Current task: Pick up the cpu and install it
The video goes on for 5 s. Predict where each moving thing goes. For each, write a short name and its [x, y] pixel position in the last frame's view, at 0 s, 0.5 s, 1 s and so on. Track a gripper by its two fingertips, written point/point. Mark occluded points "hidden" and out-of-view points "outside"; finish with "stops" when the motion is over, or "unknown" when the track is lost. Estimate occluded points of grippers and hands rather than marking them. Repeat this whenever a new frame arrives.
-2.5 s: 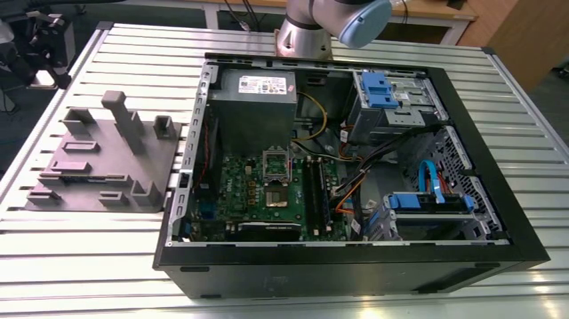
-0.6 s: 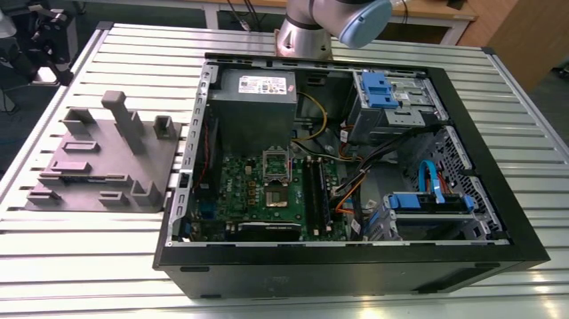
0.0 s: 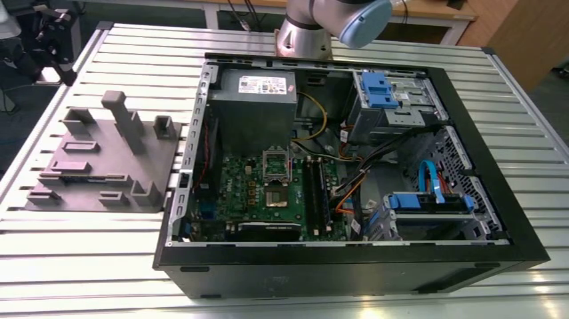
silver CPU chip: [49, 76] [53, 76] [55, 76] [59, 76] [63, 76] [67, 76] [71, 76] [75, 76] [81, 76] [89, 76] [96, 77]
gripper: [74, 88]/[45, 87] [77, 88]/[48, 87] [80, 88]/[52, 87] [83, 88]/[55, 87] [87, 88]/[59, 87] [91, 87]/[63, 87] [95, 87]/[67, 87] [99, 86]/[72, 87] [105, 86]/[78, 87] [112, 87]/[85, 87] [119, 87]/[92, 88]

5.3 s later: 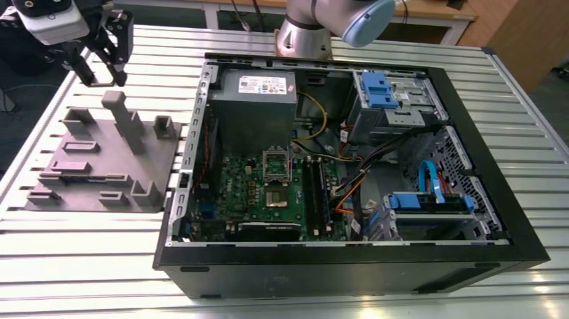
silver CPU chip: [100, 77] [102, 77] [102, 77] [102, 76] [100, 73] [100, 73] [101, 73] [104, 73] [108, 73] [113, 74] [117, 74]
gripper: [122, 87]/[95, 88] [126, 88]/[98, 88] [126, 88]/[98, 88] [126, 87]/[98, 88] [124, 84]/[96, 85] [123, 83]/[95, 83] [124, 83]/[97, 83] [127, 83]/[100, 83] [131, 83]/[103, 83] [135, 83]/[107, 83] [139, 83]/[111, 83]

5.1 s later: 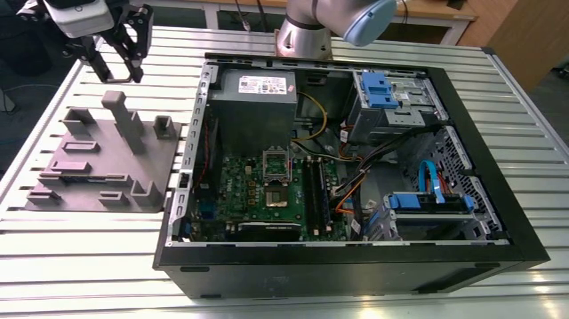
silver CPU chip: [117, 74] [124, 74] [130, 74] [135, 74] [141, 75] [146, 75] [152, 75] [157, 75] [165, 76] [172, 76] [178, 76]
gripper: [139, 83]/[112, 83] [145, 83]/[117, 84] [150, 84]/[122, 84] [155, 84]/[128, 84] [161, 84]/[134, 84] [166, 84]/[139, 84] [171, 84]/[143, 84] [176, 84]/[149, 84] [183, 84]/[156, 84] [190, 85]/[163, 85] [197, 86]/[169, 86]

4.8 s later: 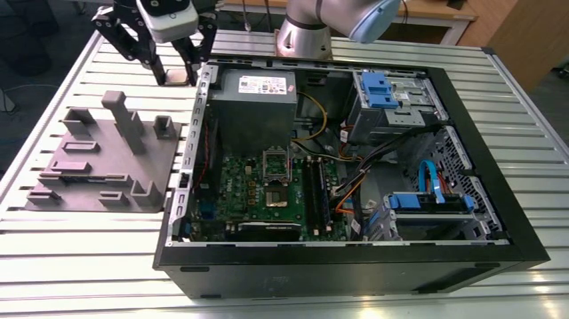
silver CPU chip: [176, 76] [181, 77] [186, 77] [191, 78] [194, 78] [196, 78] [197, 78] [199, 78] [201, 78] stops
gripper: [194, 85]/[167, 85] [199, 86]/[172, 86] [204, 87]/[177, 86] [208, 87]/[181, 86] [212, 87]/[185, 86] [213, 87]/[186, 86] [214, 87]/[187, 86] [216, 87]/[189, 86] [217, 87]/[190, 86] [221, 87]/[193, 86] [222, 87]/[195, 87]

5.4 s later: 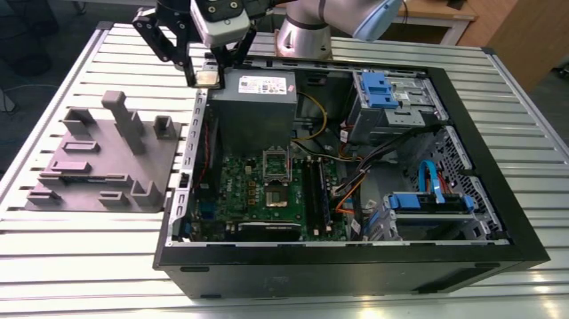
silver CPU chip: [206, 79] [208, 79] [210, 79] [213, 79] [218, 79] [223, 79] [228, 79] [234, 80] [239, 80] [244, 80] [249, 80]
gripper: [223, 87]/[196, 87] [225, 87]/[198, 87] [226, 87]/[199, 87] [229, 87]/[202, 87] [234, 87]/[207, 87] [239, 88]/[212, 87] [244, 88]/[218, 87] [249, 88]/[223, 87] [254, 88]/[227, 87] [257, 88]/[231, 87] [262, 88]/[236, 87]

